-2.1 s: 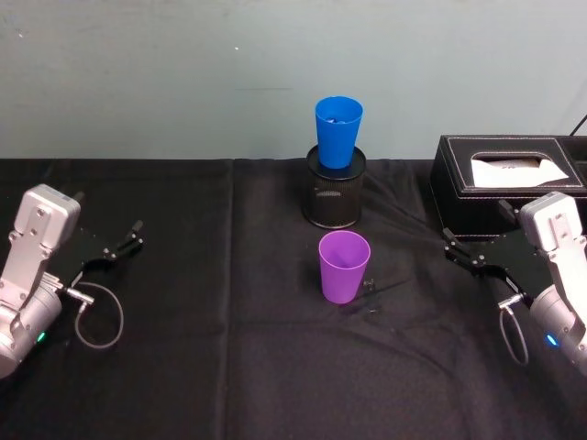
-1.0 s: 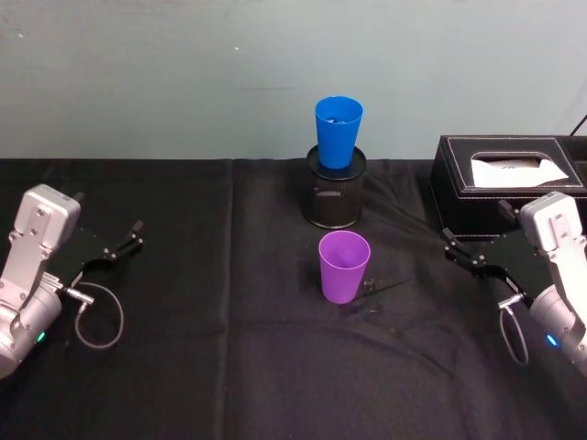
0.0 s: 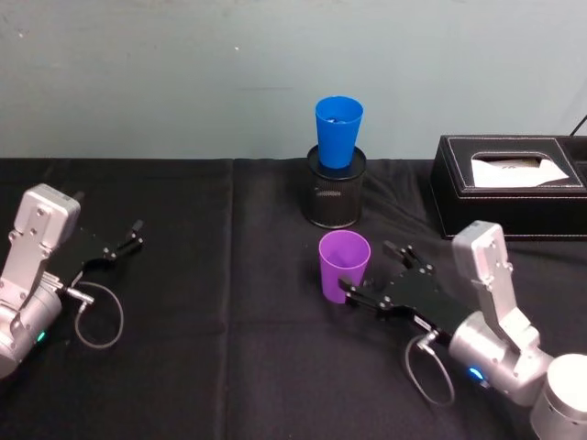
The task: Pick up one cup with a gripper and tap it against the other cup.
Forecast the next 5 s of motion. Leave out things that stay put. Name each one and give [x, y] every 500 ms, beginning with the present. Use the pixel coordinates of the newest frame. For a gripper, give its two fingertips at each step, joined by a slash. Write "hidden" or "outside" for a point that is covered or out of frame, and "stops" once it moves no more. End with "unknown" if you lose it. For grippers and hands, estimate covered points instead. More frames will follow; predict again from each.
purple plastic cup: [343, 266] [342, 264] [341, 261] [344, 252] [358, 218] [362, 214] [362, 214] [362, 214] [362, 214] [362, 214] [364, 203]
robot's right gripper: [341, 280]/[383, 247] [318, 263]/[360, 235] [310, 262]/[351, 235] [315, 248]/[347, 226] [332, 207]/[367, 185] [333, 206]/[369, 184] [333, 206]/[368, 184] [333, 206]/[368, 184] [333, 206]/[368, 184] [333, 206]/[368, 184] [334, 201]/[369, 181]

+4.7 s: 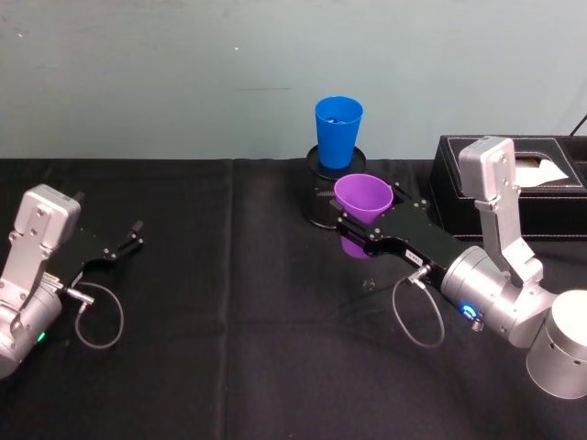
purple plastic cup: [362, 214] [365, 196] [354, 164] [349, 151] stops
robot's right gripper: [333, 206]/[368, 184] [337, 185]/[371, 167] [324, 144]/[356, 134] [322, 135]/[354, 125] stops

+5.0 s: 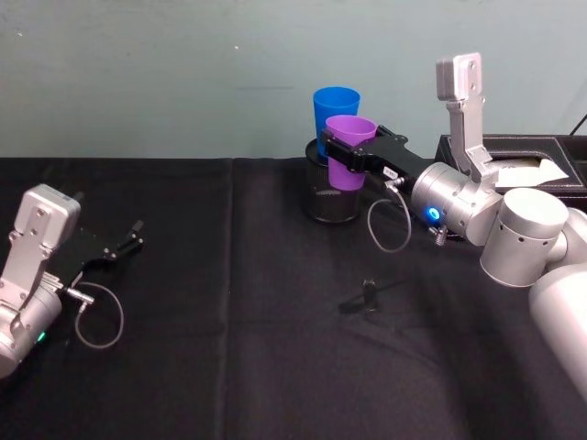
purple plastic cup: [349, 151] [349, 151] [349, 151] [349, 151] [348, 156] [347, 187] [345, 226] [344, 264] [344, 271] stops
robot's right gripper: [323, 136]/[355, 126] [323, 136]/[355, 126] [323, 136]/[355, 126] [323, 136]/[355, 126] [323, 136]/[355, 127] [316, 195]/[350, 177] [312, 254]/[346, 235] [312, 242]/[361, 217] [405, 202]/[465, 191] [408, 208]/[467, 197] [408, 207]/[468, 196]

